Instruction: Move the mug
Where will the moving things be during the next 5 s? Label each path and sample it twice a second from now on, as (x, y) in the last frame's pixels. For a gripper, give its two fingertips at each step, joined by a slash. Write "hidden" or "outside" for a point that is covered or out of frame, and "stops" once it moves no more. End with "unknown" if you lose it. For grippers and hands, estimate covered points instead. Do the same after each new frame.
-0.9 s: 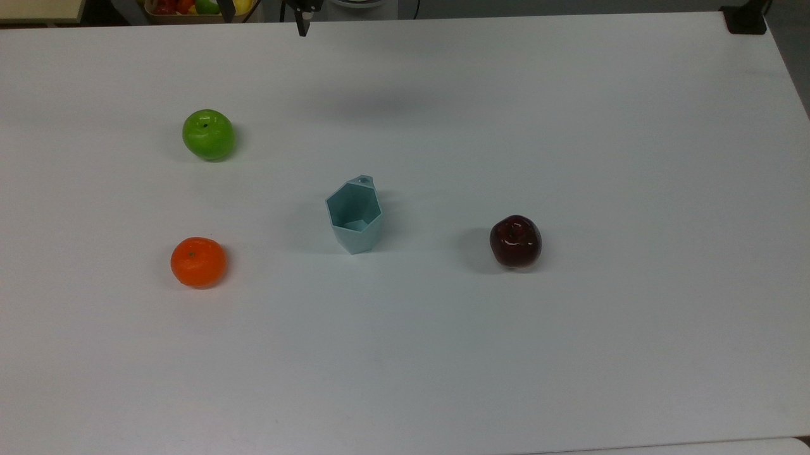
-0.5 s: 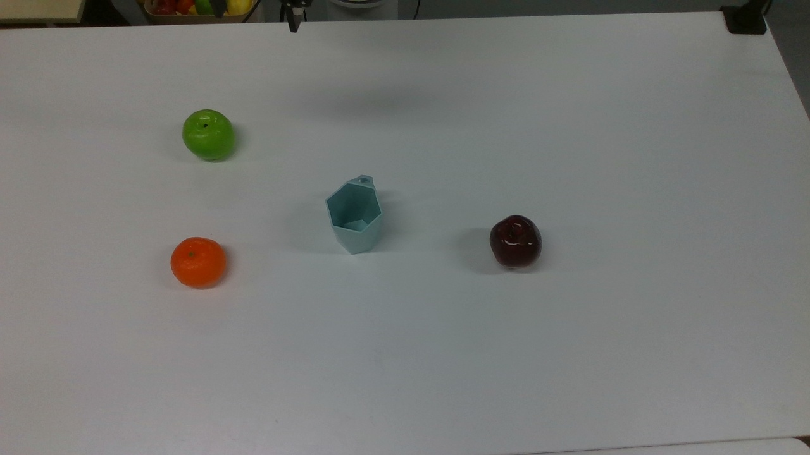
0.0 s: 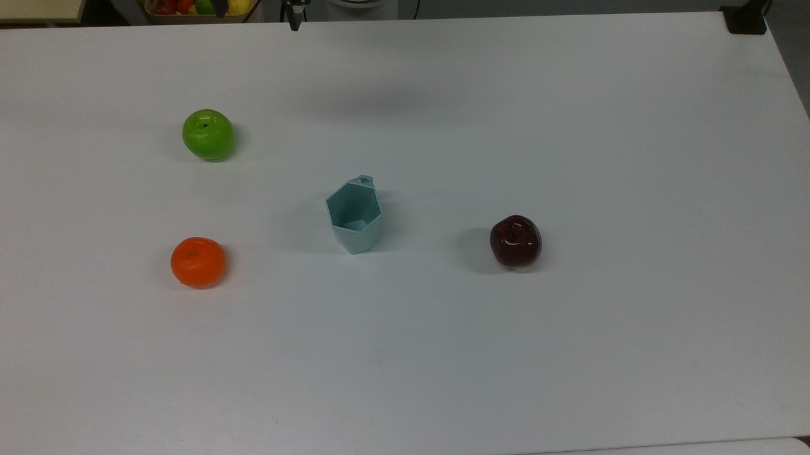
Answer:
gripper: (227, 14)/(294, 26) (240, 30)/(306, 38) (256, 84)/(317, 95) (305, 116)/(364, 122) (344, 151)/(394, 153) (352, 170)/(398, 172) (349, 173)/(390, 175) (348, 179)/(387, 181) (356, 185)/(378, 185) (357, 186)/(374, 187) (353, 177)/(369, 178)

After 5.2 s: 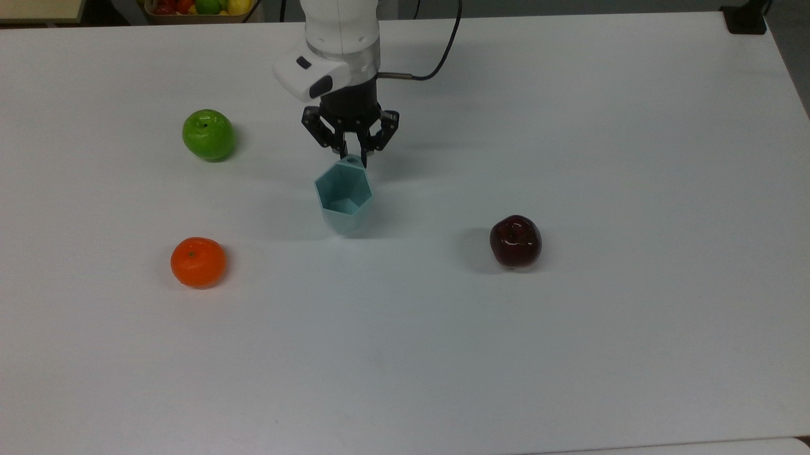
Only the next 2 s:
teal hexagonal mug: (344, 195) (338, 149) (340, 136) stops
gripper: (346, 162)/(363, 163) (341, 118)/(357, 119) (343, 104)/(358, 106) (331, 100)/(370, 104) (313, 70)/(368, 76)

